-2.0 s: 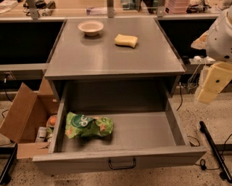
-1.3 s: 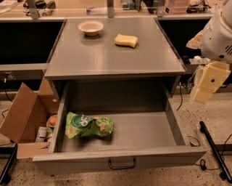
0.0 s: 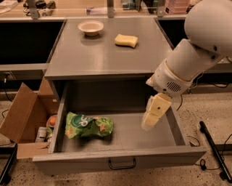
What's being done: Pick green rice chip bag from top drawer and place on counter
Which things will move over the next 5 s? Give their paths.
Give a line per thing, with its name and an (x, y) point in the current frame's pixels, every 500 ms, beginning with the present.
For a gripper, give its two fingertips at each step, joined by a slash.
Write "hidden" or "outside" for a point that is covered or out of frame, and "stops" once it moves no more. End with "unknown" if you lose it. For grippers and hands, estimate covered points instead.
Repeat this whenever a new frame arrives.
green rice chip bag: (89, 126) (89, 126) (89, 126) (89, 126) (89, 126) (89, 126) (89, 125) (89, 125) (89, 123) (91, 115) (94, 109)
robot gripper: (145, 129)/(145, 119) (131, 135)/(131, 125) (117, 135)/(116, 126) (101, 132)/(101, 122) (86, 127)/(87, 118) (91, 133)/(91, 123) (99, 141)/(99, 131) (100, 139)/(100, 132) (98, 136)/(99, 132) (101, 128)/(101, 123) (105, 120)/(104, 116)

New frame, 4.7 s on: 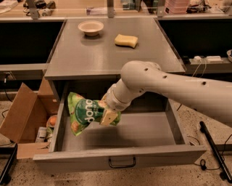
green rice chip bag: (92, 113) (96, 107) (99, 101) (106, 79) (111, 66) (116, 57) (120, 49) (128, 43) (136, 42) (141, 41) (142, 40)
robot gripper: (103, 125)/(102, 120) (106, 118)/(105, 114) (110, 112)/(109, 108) (116, 93)/(115, 88) (121, 81)/(119, 77) (124, 74)/(122, 70) (127, 67)/(125, 62) (133, 60)/(131, 56) (139, 58)/(138, 54) (143, 56)/(142, 52) (144, 55)/(142, 51)

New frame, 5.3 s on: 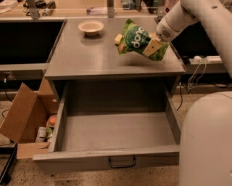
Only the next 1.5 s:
green rice chip bag: (142, 41) (143, 43) (148, 50) (148, 50)

